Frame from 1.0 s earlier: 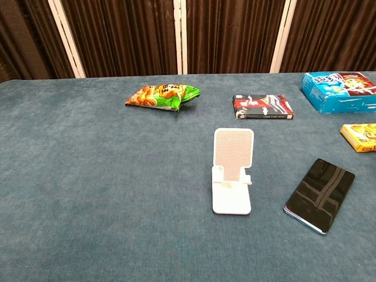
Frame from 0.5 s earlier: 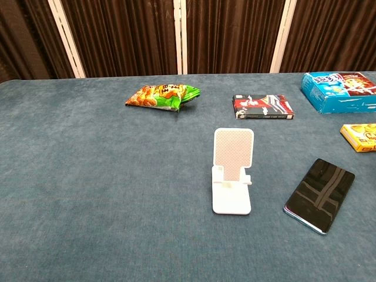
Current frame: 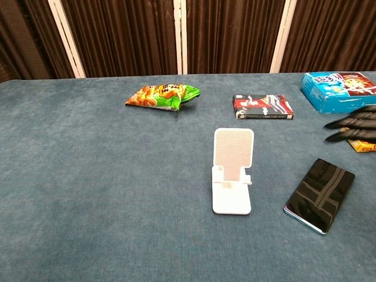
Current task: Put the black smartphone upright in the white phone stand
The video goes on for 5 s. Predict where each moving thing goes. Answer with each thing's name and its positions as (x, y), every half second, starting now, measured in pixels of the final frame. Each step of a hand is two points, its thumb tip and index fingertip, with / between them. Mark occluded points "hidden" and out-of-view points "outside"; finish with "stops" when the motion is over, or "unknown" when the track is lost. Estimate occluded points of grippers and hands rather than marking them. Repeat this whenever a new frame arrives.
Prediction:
black smartphone: (320, 195) (320, 195) (320, 195) (318, 194) (326, 173) (336, 117) (311, 85) (260, 98) (240, 119) (243, 130) (244, 133)
five-fingered robot hand: (375, 175)/(326, 140) (360, 216)/(280, 185) (356, 209)/(279, 185) (345, 205)/(285, 188) (349, 184)/(294, 170) (355, 131)/(304, 116) (325, 104)/(278, 84) (272, 128)/(225, 112) (253, 152)/(207, 142) (255, 165)/(214, 157) (256, 171)/(213, 159)

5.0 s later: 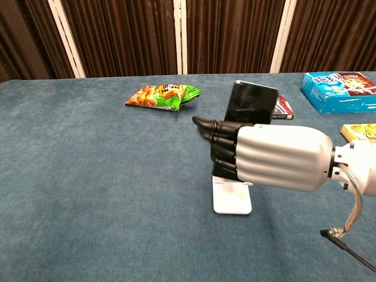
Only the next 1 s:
five-fingered robot hand: (256, 171)/(213, 159) (253, 182)/(197, 153) (256, 127)/(201, 101)

